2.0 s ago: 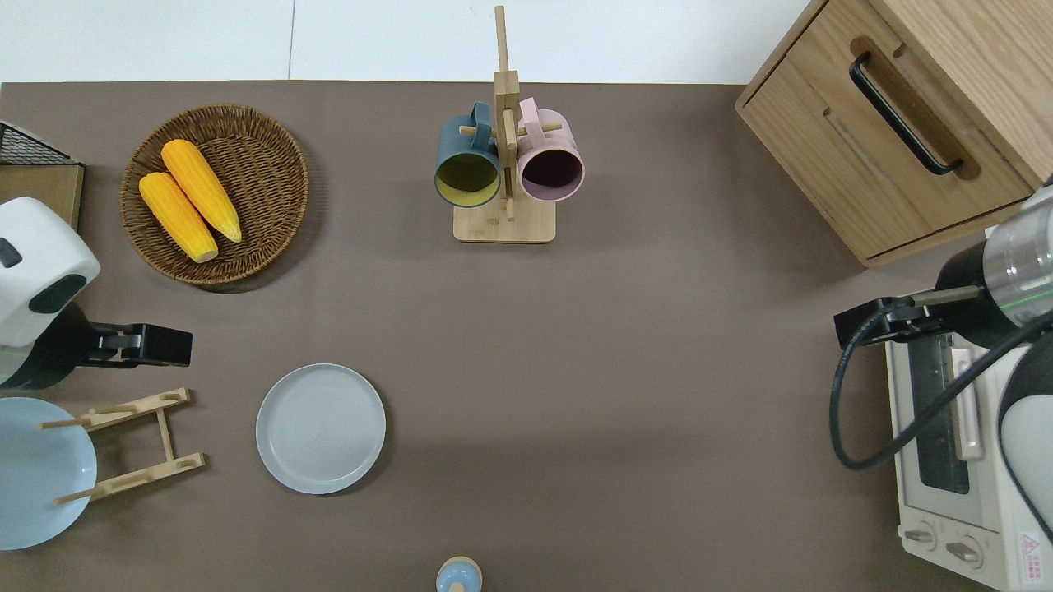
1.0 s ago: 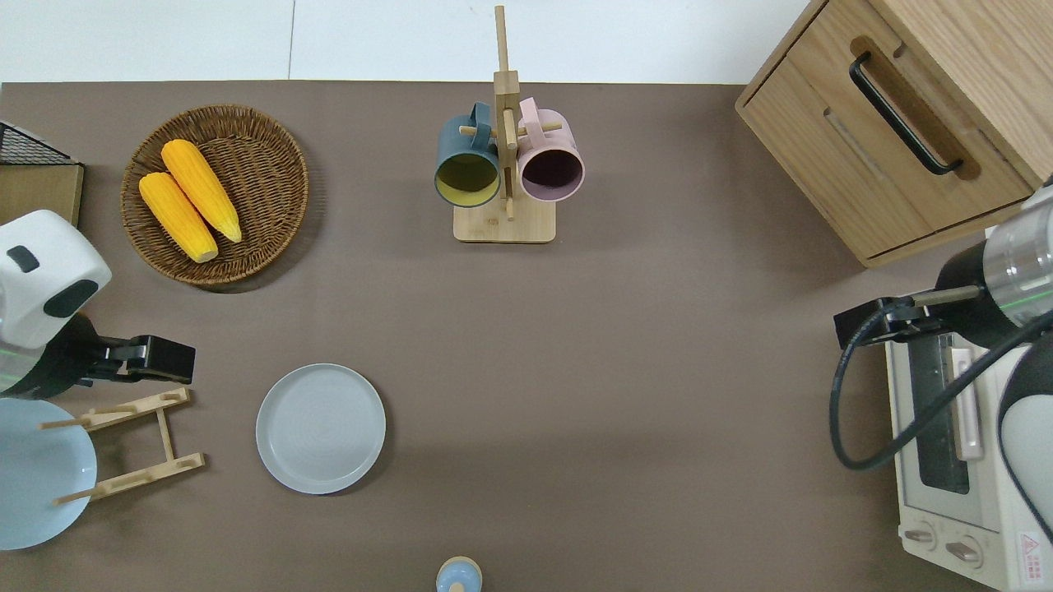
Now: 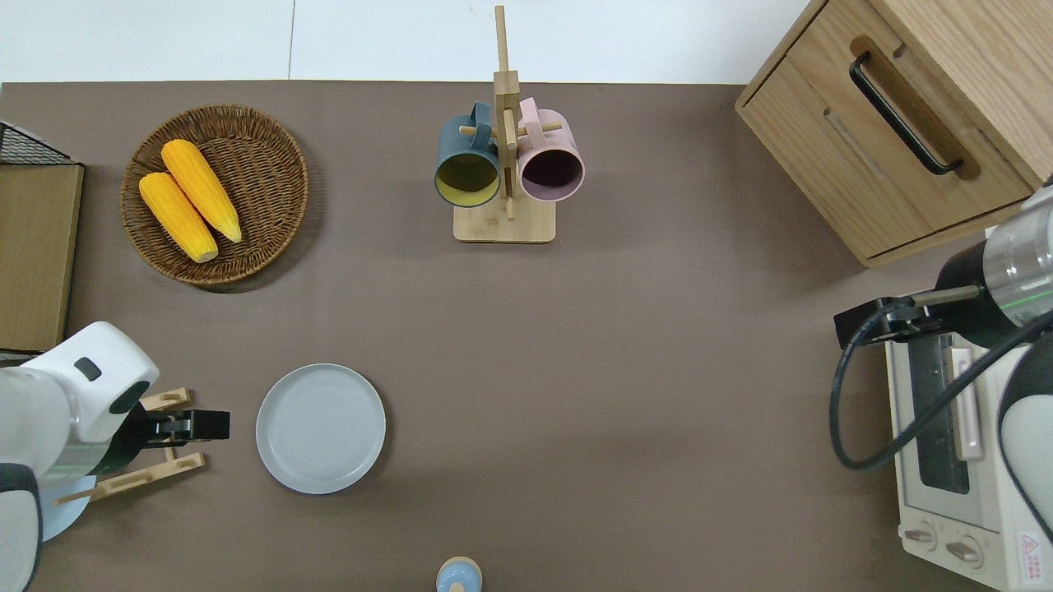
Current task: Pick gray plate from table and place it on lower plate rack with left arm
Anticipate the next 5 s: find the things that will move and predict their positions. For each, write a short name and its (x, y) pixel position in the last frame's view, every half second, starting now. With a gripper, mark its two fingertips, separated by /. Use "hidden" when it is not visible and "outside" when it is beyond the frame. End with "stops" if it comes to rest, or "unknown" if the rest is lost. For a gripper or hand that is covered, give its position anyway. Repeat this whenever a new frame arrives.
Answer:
gray plate: (321, 428) (321, 428) (321, 428) (321, 428) (321, 428) (321, 427) (321, 420) (321, 412) (312, 404) (291, 395) (280, 395)
robot's left gripper: (221, 428)/(142, 437) (253, 428)/(183, 437) (270, 434)/(205, 443) (284, 434)/(224, 442) (292, 436)/(234, 443) (287, 437)/(250, 442) (270, 437)/(266, 437) (268, 428)/(265, 429) (247, 405)/(244, 405) (216, 397)/(213, 397) (201, 398)/(199, 398)

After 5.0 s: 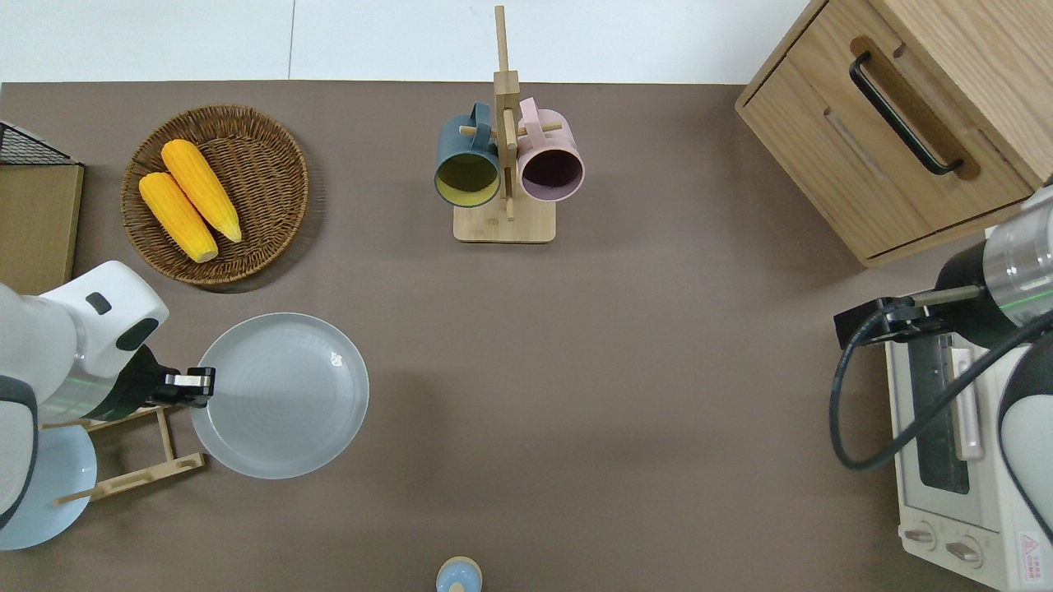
gray plate: (280, 395) (198, 410) (135, 428) (96, 446) (76, 454) (77, 452) (99, 452) (115, 452) (116, 446) stops
robot's left gripper: (201, 398)/(199, 398) (116, 409)/(113, 409) (47, 424)/(43, 424) (3, 443)/outside outside outside (30, 447)/(26, 447) (46, 448)/(41, 448) (84, 445)/(9, 446) (113, 428)/(19, 432) (150, 395)/(54, 404)

